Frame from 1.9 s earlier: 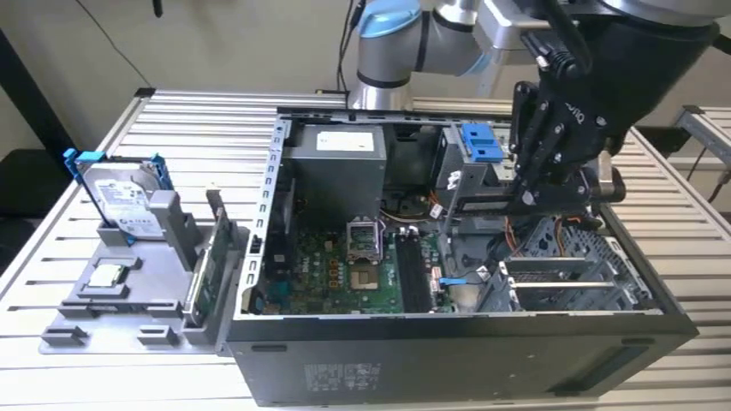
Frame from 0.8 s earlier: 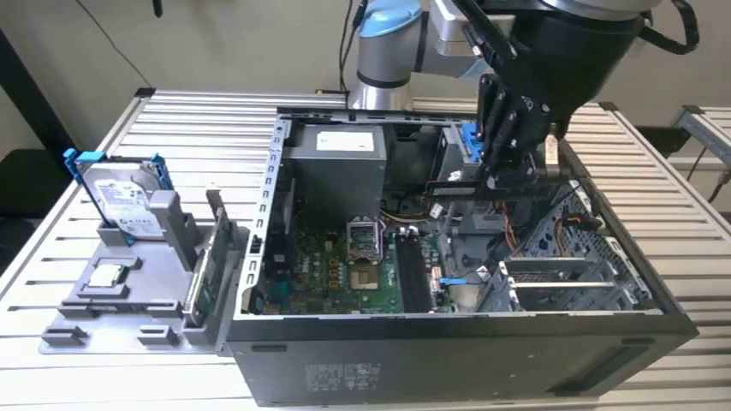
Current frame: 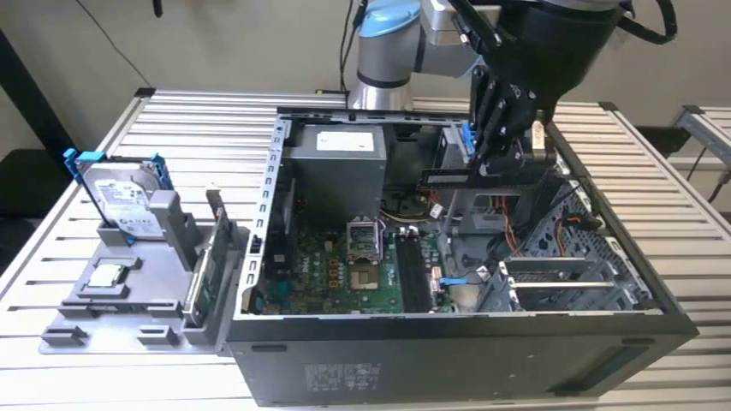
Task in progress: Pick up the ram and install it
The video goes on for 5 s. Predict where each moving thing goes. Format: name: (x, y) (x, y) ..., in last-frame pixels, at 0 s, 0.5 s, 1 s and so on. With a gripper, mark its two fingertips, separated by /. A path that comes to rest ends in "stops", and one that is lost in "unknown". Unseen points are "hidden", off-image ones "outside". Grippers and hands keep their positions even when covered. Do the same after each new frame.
RAM stick: (488, 178) (482, 171) (477, 165) (472, 159) (469, 153) (466, 147) stops
gripper: (474, 181)/(476, 184) (471, 174)/(472, 177) (467, 167)/(468, 171) (463, 161)/(464, 164) (459, 155)/(461, 158) (456, 149)/(457, 152) stops

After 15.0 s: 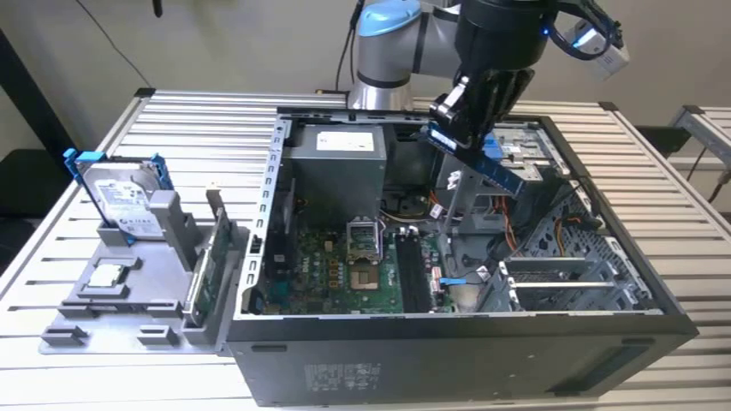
RAM stick: (473, 159) (473, 161) (473, 163) (473, 166) (473, 167) (472, 169) (471, 171) (469, 173) (466, 175) (463, 178) (461, 179)
gripper: (467, 158)/(465, 160) (467, 159)/(464, 161) (467, 160)/(464, 162) (466, 162)/(463, 164) (466, 164)/(463, 166) (466, 165)/(463, 166) (466, 167)/(463, 168) (466, 169)/(462, 170) (464, 171)/(461, 172) (459, 172)/(456, 173) (457, 173)/(453, 174)

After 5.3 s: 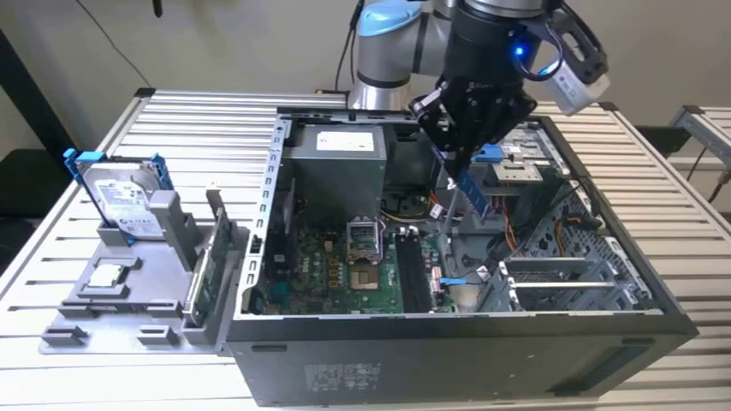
RAM stick: (460, 179) (459, 181) (458, 183) (457, 185) (457, 187) (457, 189) (456, 190) (456, 192) stops

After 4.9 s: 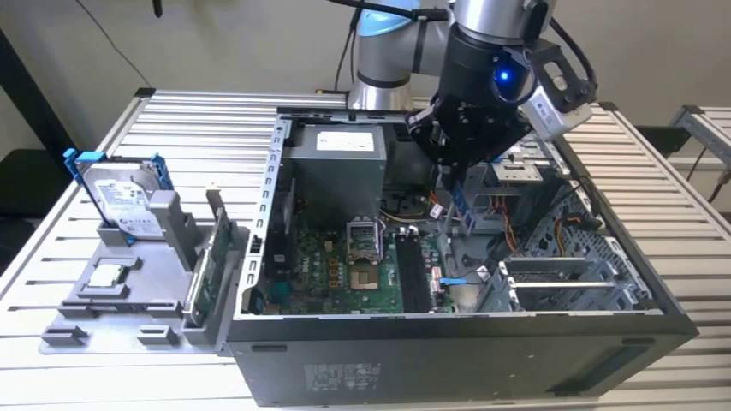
RAM stick: (456, 195) (455, 199) (455, 202) (455, 203) (454, 206) (453, 210) (452, 214) (450, 219) (448, 224) stops
gripper: (453, 187)/(450, 187) (452, 190)/(449, 191) (452, 194)/(448, 194) (452, 195)/(448, 195) (452, 196)/(448, 196) (451, 199)/(447, 200) (449, 205)/(446, 205) (448, 210)/(444, 210) (446, 215)/(443, 215) stops

